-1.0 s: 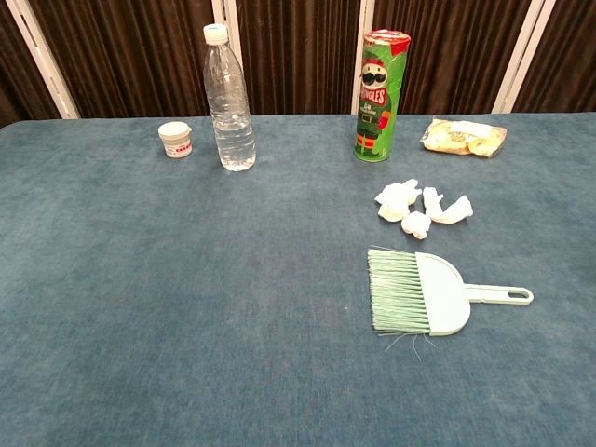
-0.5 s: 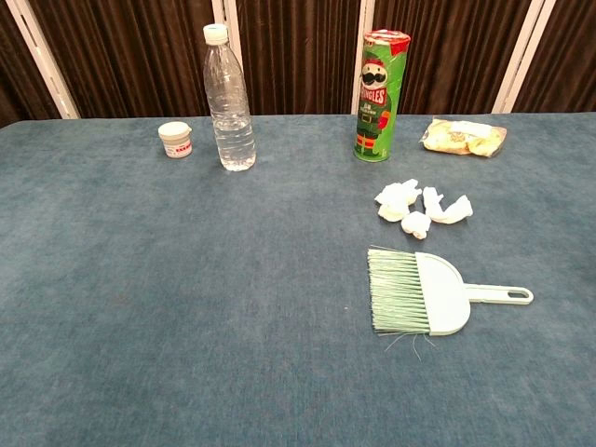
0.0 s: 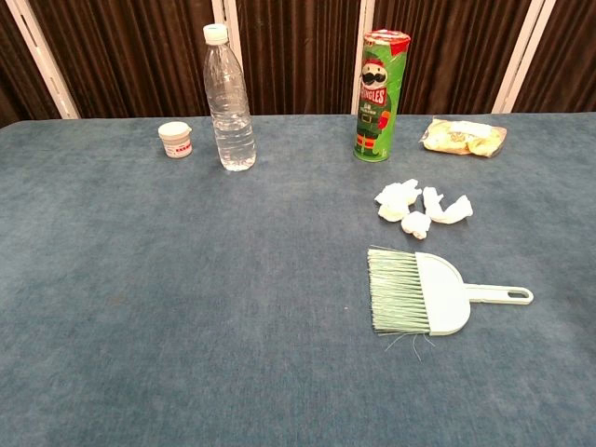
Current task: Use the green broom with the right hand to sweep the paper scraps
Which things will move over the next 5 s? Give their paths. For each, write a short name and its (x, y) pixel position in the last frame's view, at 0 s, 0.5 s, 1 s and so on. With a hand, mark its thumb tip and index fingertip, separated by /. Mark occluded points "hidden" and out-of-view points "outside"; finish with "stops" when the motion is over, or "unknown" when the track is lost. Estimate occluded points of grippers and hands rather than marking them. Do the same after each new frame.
green hand broom: (434, 293) (434, 293) (434, 293) (434, 293) (435, 293) (436, 289) (432, 267) (436, 233) (423, 208) (426, 199) (500, 185)
large crumpled paper scrap: (399, 194) (399, 194) (399, 194) (399, 194) (399, 194) (399, 194) (399, 194) (399, 194) hidden hidden (441, 183)
small crumpled paper scrap: (393, 210) (393, 210) (393, 210) (393, 210) (393, 210) (393, 210) (393, 210) hidden hidden hidden (447, 209)
round crumpled paper scrap: (416, 224) (416, 224) (416, 224) (416, 224) (416, 224) (416, 224) (416, 224) hidden hidden (418, 226) (460, 224)
right robot hand: outside (545, 286)/(528, 255) (504, 299)/(493, 270) (491, 306)/(484, 281) (495, 309)/(494, 287) (496, 302)/(497, 281) (498, 262)/(497, 240) (502, 221)/(500, 200) (484, 192)/(482, 173) (481, 183)/(480, 167) (564, 167)/(563, 151)

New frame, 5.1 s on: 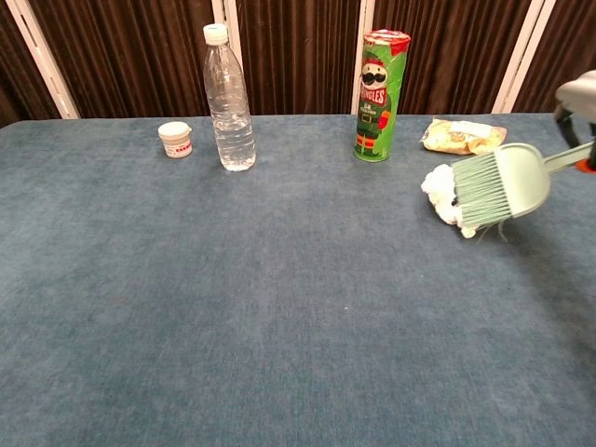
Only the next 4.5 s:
green hand broom: (512, 183) (509, 136) (447, 158) (448, 185) (538, 161) (547, 131) (521, 165) (461, 268) (450, 311) (450, 311)
large crumpled paper scrap: (441, 183) (468, 186) (470, 187) (470, 187) (493, 170) (512, 169) hidden (513, 170) stops
small crumpled paper scrap: (447, 209) (407, 168) hidden (409, 165) stops
round crumpled paper scrap: (468, 223) (476, 221) (477, 221) (477, 221) (526, 215) (566, 229) (569, 230) (569, 230) hidden (569, 230)
long twisted paper scrap: (454, 207) (446, 208) (445, 209) (445, 209) (503, 203) (538, 188) (536, 194) stops
right robot hand: (577, 165)/(576, 148) (570, 104)/(568, 83) (497, 127)/(495, 109) (501, 165)/(499, 149) (590, 135)/(590, 116) outside (590, 134)/(586, 114) (535, 246)/(526, 222) (544, 283)/(505, 235) (594, 237)/(554, 185)

